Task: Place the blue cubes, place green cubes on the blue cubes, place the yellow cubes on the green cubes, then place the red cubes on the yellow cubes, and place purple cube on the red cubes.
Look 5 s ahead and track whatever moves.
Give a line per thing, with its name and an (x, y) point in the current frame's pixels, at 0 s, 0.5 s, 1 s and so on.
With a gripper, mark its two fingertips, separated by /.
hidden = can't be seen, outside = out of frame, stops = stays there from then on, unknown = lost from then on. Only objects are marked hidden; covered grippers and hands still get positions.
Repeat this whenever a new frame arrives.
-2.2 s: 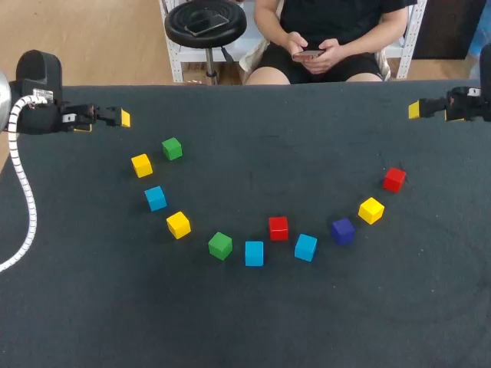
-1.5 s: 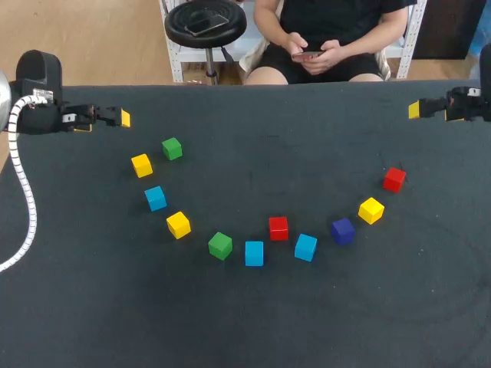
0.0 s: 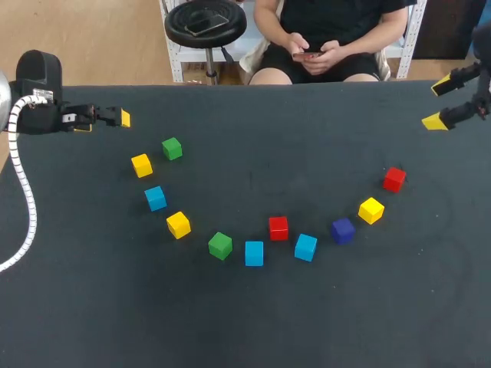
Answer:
robot's left gripper: (90, 126)/(126, 121) (90, 126)/(126, 121) (90, 126)/(126, 121) (90, 126)/(126, 121) (90, 126)/(126, 121) (89, 117)/(120, 128) (90, 110)/(103, 139) (107, 117)/(101, 154) (140, 142)/(131, 181) (153, 154)/(142, 193) (162, 150)/(151, 190)
robot's right gripper: (426, 124)/(436, 93) (431, 129)/(424, 90) (436, 123)/(419, 85) (435, 119)/(415, 86) stops

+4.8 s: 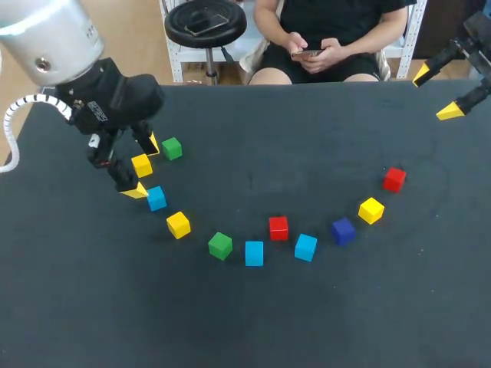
light blue cube: (254, 254) (254, 254) (254, 254) (254, 254) (254, 254) (254, 254) (254, 253) (255, 252) (253, 238) (251, 214) (264, 195)
robot's left gripper: (153, 154)/(142, 193) (197, 167)/(187, 206) (240, 208)/(232, 249) (237, 220)/(231, 262) (245, 225)/(238, 265) (253, 227)/(246, 265) (253, 233)/(247, 270) (251, 238)/(247, 264) (256, 239)/(254, 251) (247, 207)/(245, 220) (265, 185)/(263, 197)

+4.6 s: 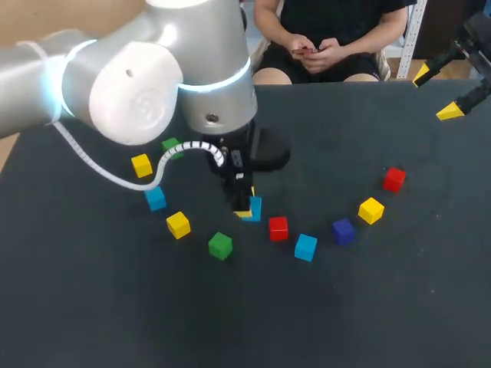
light blue cube: (252, 209) (267, 192) (276, 182) stops
robot's left gripper: (248, 201)/(246, 214) (269, 182)/(268, 193) (272, 174)/(271, 185) (273, 177)/(273, 187) (272, 178)/(272, 189) (273, 177)/(273, 187) (273, 176)/(273, 186) (274, 176)/(273, 186) (274, 174)/(273, 188) (273, 174)/(272, 185) (271, 174)/(270, 183)

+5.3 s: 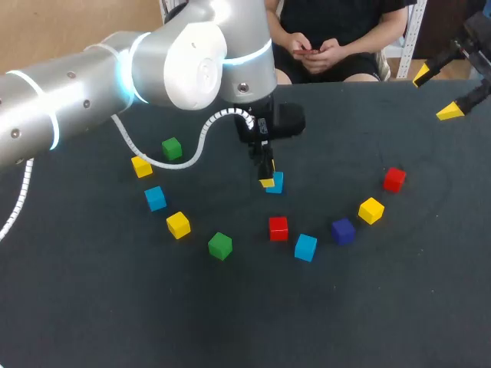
robot's left gripper: (270, 173)/(270, 184) (271, 172)/(270, 187) (269, 174)/(269, 186) (268, 174)/(268, 189) (265, 163)/(265, 190) (239, 154)/(240, 183) (200, 165)/(204, 195) (160, 174)/(170, 205) (142, 179)/(152, 212) (147, 178)/(156, 209) (147, 178)/(155, 208)

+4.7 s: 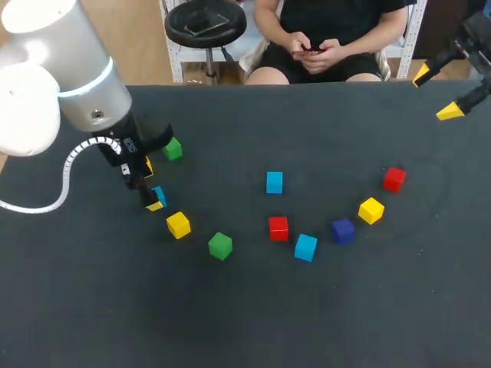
light blue cube: (156, 199) (156, 196) (158, 193) (173, 185) (200, 180) (222, 178) (237, 179) (245, 180) (250, 182) stops
robot's left gripper: (148, 176)/(156, 207) (146, 181)/(154, 208) (151, 190)/(154, 200) (166, 180)/(167, 191) (195, 174)/(196, 185) (219, 173)/(219, 183) (234, 171)/(234, 181) (244, 176)/(243, 187) (250, 177)/(249, 188) stops

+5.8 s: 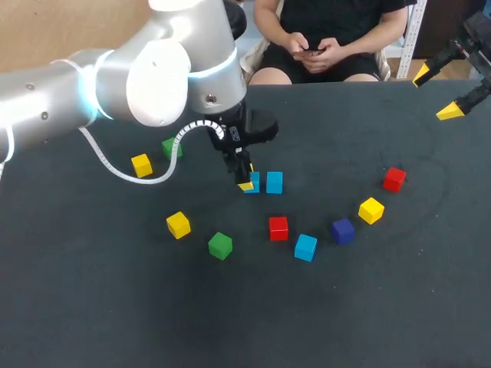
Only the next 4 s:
robot's left gripper: (248, 177)/(248, 187) (249, 177)/(248, 190) (246, 163)/(245, 192) (209, 153)/(209, 182) (182, 164)/(183, 195) (165, 161)/(165, 192) (149, 162)/(147, 193) stops

